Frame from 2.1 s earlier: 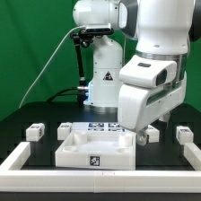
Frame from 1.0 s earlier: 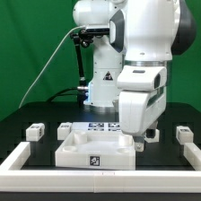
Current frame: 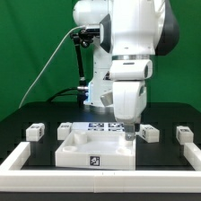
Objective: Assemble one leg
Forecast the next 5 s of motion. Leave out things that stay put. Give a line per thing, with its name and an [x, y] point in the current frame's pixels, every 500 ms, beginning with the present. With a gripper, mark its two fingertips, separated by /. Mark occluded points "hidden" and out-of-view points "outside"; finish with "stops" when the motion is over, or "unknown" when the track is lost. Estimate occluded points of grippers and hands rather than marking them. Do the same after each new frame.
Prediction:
white square tabletop: [98, 149] [98, 149] [98, 149] [98, 149] [98, 149] [98, 149] [94, 150] [94, 150] [105, 152] [119, 153] [137, 156]
gripper: [129, 138]/[133, 131] [119, 137]/[125, 129] [114, 133]/[120, 127] [111, 135]/[117, 128] [103, 143]/[107, 134] [104, 142]/[107, 136] [105, 139]/[106, 138] [105, 139]/[106, 138] [115, 143]/[115, 142] [119, 143]/[119, 142] [138, 145]/[137, 144]

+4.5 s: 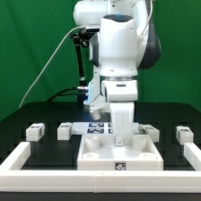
white square tabletop: [119, 153] [137, 156] [155, 159] [153, 159] stops
gripper: [119, 143]/[119, 142] [138, 145]/[137, 144] [149, 148]/[149, 147] [150, 149]/[149, 146] [151, 152]/[148, 143] [152, 152]/[149, 142] [160, 130]/[162, 122] [156, 131]/[165, 124] [167, 128]/[189, 124] [169, 127]/[195, 124] [171, 124]/[196, 122]

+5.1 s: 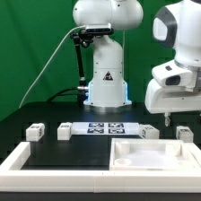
white table leg with tags: [184, 134] [184, 134] [184, 134] [182, 134] [180, 134] [179, 129] [176, 110] [177, 113] [178, 117] [179, 120] [181, 123]
gripper: [172, 124]/[197, 122] [171, 126]/[196, 125] [172, 131]/[196, 129] [167, 135]/[191, 134] [174, 135]/[185, 135] [174, 134]/[184, 133] [170, 105]/[181, 104] [172, 116]/[184, 115] [173, 113]/[186, 111] [170, 119]/[182, 117] [174, 116]/[187, 115]

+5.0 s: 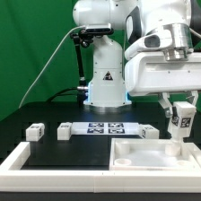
white square tabletop: [153, 159] [152, 158] [152, 158] [151, 158] [148, 158] [148, 158] [148, 158] [148, 158] [149, 157] [149, 157] [153, 156]
white table leg with tags: [181, 123] [184, 130] [187, 137] [188, 144] [181, 145] [181, 145] [181, 145] [182, 145] [183, 144] [184, 144] [187, 144]
gripper: [174, 116]/[187, 115] [179, 124]/[192, 123] [182, 134]/[195, 132] [180, 136]/[193, 135] [171, 138]/[192, 136] [167, 138]/[196, 136] [167, 129]/[196, 127] [171, 137]/[199, 131] [170, 139]/[198, 132] [178, 137]/[191, 134] [179, 137]/[195, 137]

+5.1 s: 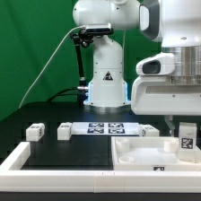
gripper: [179, 137]/[195, 137] [180, 136]/[194, 139] [175, 134]/[199, 139] [174, 136]/outside [176, 141]/outside [182, 140]/[199, 136] [180, 140]/[195, 138] [179, 140]/[194, 141] [183, 139]/[194, 142] [183, 138]/[193, 143] [178, 136]/outside

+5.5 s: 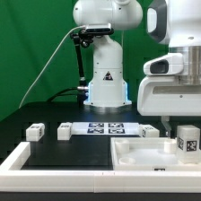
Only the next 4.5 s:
gripper: [175, 138]/outside [167, 143]/[199, 140] [176, 143]/[191, 141] [178, 143]/[194, 143] [180, 143]/[192, 146] [184, 142]/[191, 147] [186, 142]/[190, 147] [179, 139]/[198, 149] [177, 138]/outside [172, 139]/outside

